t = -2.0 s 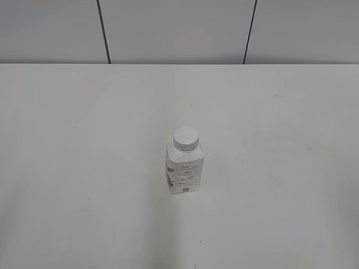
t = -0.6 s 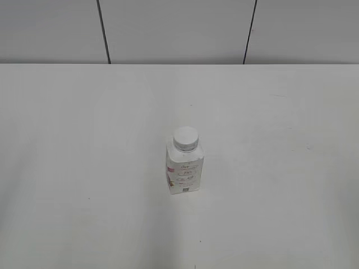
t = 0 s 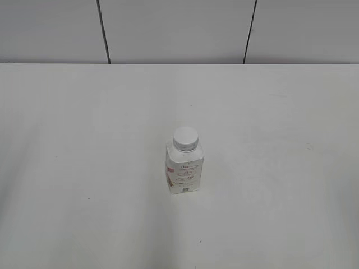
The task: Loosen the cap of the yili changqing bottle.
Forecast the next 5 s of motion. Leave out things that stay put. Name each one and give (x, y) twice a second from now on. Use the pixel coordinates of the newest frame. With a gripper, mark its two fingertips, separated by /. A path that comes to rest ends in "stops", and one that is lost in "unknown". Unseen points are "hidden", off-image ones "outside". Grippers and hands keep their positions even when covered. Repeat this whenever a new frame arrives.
robot's left gripper: outside outside outside/(13, 88) (53, 104)/(80, 119) (84, 130)/(104, 145) (121, 156)/(134, 177) (143, 151)/(151, 173) (151, 143)/(161, 169) (167, 145)/(175, 172) (176, 151)/(184, 178) (178, 149)/(185, 169)

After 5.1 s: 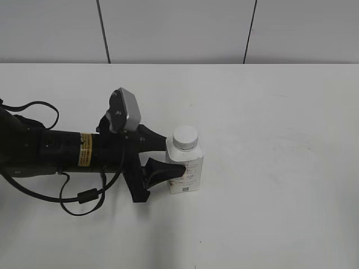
white square drink bottle: (185, 165) (185, 165) (186, 169) (189, 177) stops
white bottle cap: (185, 137) (185, 137) (187, 141) (190, 151) stops
robot's left gripper: (178, 150)/(184, 169) (179, 151)/(184, 169) (180, 154)/(185, 172) (183, 164)/(186, 183) stops
robot's right gripper: outside outside outside outside outside outside outside outside (320, 123)/(346, 118) (231, 122)/(255, 115) (181, 140)/(208, 135)

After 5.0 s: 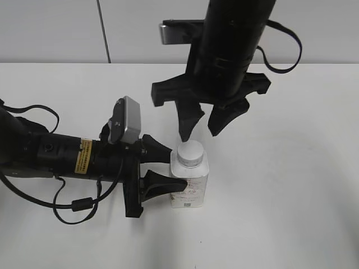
robot's right gripper: (185, 136)/(211, 132) (170, 150)/(208, 142) (174, 159)/(210, 150) (179, 155)/(202, 150) (181, 159)/(200, 147) (193, 161)/(188, 142) (193, 161)/(187, 142) (190, 164)/(189, 137) (167, 134)/(198, 122) (173, 138)/(208, 131) (174, 149)/(207, 143)

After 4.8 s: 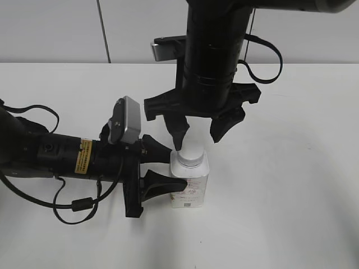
robot's right gripper: (178, 147)/(211, 139) (174, 157)/(206, 150) (178, 156)/(202, 151) (184, 161)/(198, 145) (193, 162)/(187, 142) (189, 164)/(183, 142) (182, 151)/(180, 124) (168, 127)/(199, 118) (170, 140)/(201, 133) (173, 145)/(203, 138) (180, 163)/(210, 155)

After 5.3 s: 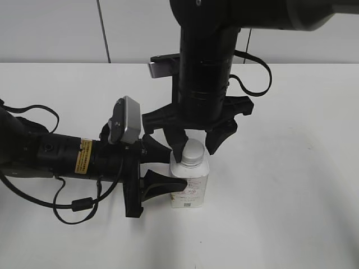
white square drink bottle: (189, 178) (189, 178) (189, 178) (189, 178) (189, 178) (189, 178) (189, 178) (188, 170) (187, 158) (187, 161) (188, 162)
white bottle cap: (191, 150) (191, 150) (190, 142) (187, 128) (192, 113) (240, 88) (295, 98) (323, 138) (316, 157) (304, 167) (301, 169)
robot's left gripper: (184, 164)/(186, 184) (184, 164)/(186, 184) (184, 165)/(186, 184) (184, 165)/(186, 184) (184, 165)/(186, 184) (184, 165)/(186, 184) (184, 164)/(187, 184) (184, 159)/(187, 178) (181, 145)/(187, 162) (182, 149)/(187, 166) (182, 150)/(187, 167)
robot's right gripper: (179, 159)/(207, 152) (180, 158)/(203, 150) (193, 163)/(193, 143) (177, 143)/(173, 123) (176, 127)/(186, 109) (212, 88)/(230, 77) (292, 101)/(313, 95) (313, 152)/(336, 150) (302, 160)/(324, 159) (293, 169)/(314, 168) (291, 168)/(313, 167)

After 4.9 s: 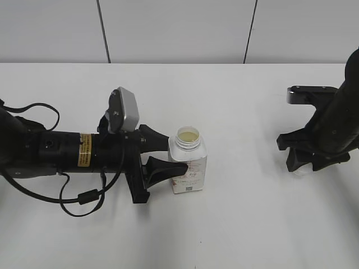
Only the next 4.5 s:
white square drink bottle: (188, 162) (188, 162) (186, 170) stops
white bottle cap: (302, 168) (298, 173) stops
robot's left gripper: (182, 150)/(187, 167) (182, 150)/(187, 167) (184, 154)/(188, 180) (157, 161)/(157, 187) (120, 132)/(123, 156) (56, 71)/(70, 87) outside/(1, 92) outside outside outside
robot's right gripper: (292, 168)/(312, 168) (287, 169)/(316, 167) (286, 162)/(315, 160) (286, 155)/(315, 154) (290, 144)/(320, 142) (292, 144)/(322, 141) (293, 108)/(322, 103) (318, 80)/(350, 72) (330, 65)/outside outside

